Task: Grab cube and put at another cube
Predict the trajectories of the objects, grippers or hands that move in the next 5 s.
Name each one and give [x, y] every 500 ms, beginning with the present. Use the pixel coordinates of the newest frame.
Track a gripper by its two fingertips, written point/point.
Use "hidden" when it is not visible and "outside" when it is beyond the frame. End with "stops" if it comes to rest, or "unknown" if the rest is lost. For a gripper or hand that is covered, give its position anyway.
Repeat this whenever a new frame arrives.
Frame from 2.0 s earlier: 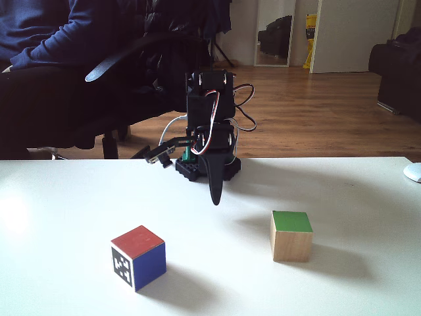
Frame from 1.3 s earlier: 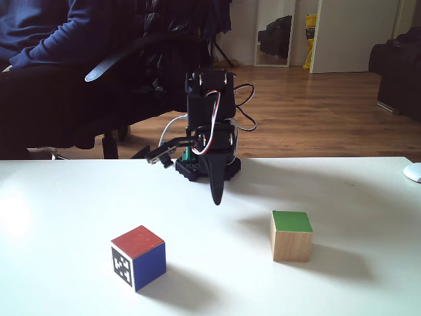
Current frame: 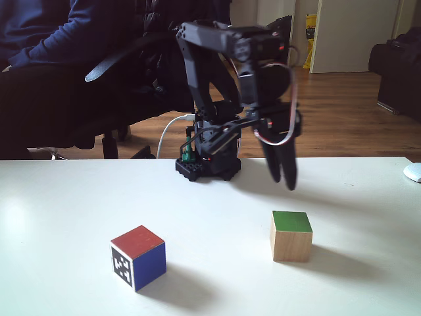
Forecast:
wooden cube with green top: [291, 236] [291, 236] [291, 236] [291, 236] [290, 234] [290, 231] [288, 226] [279, 208] [263, 195] [222, 201] [192, 208]
gripper: [282, 182]/[291, 190] [298, 176]/[309, 192] [284, 192]/[288, 217] [291, 210]/[296, 241] [291, 222]/[294, 254] [291, 227]/[294, 249] [293, 226]/[296, 247] [298, 201]/[303, 216] [269, 196]/[269, 210] [232, 207]/[224, 222] [195, 214]/[180, 229]

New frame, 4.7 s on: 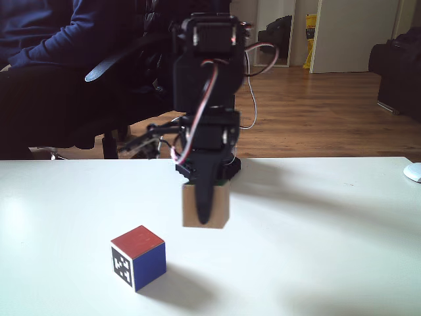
wooden cube with green top: [206, 203] [183, 210] [159, 217] [136, 224] [140, 223] [143, 222] stops
gripper: [217, 208]/[206, 223] [180, 219]/[163, 234] [161, 221]/[140, 236] [150, 230]/[128, 247] [161, 226]/[136, 253] [154, 217]/[116, 251] [164, 189]/[130, 222] [232, 136]/[227, 127] [246, 185]/[247, 178] [236, 200]/[236, 200] [226, 201]/[226, 201]

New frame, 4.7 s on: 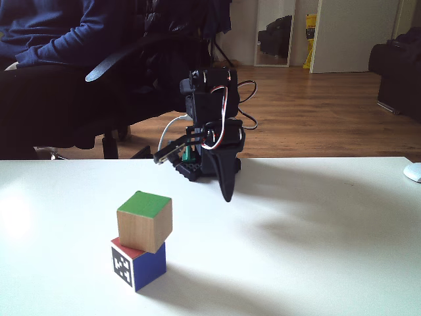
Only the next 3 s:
gripper: [230, 200]/[230, 200] [225, 201]/[225, 201] [223, 201]/[223, 201] [217, 201]/[217, 201] stops

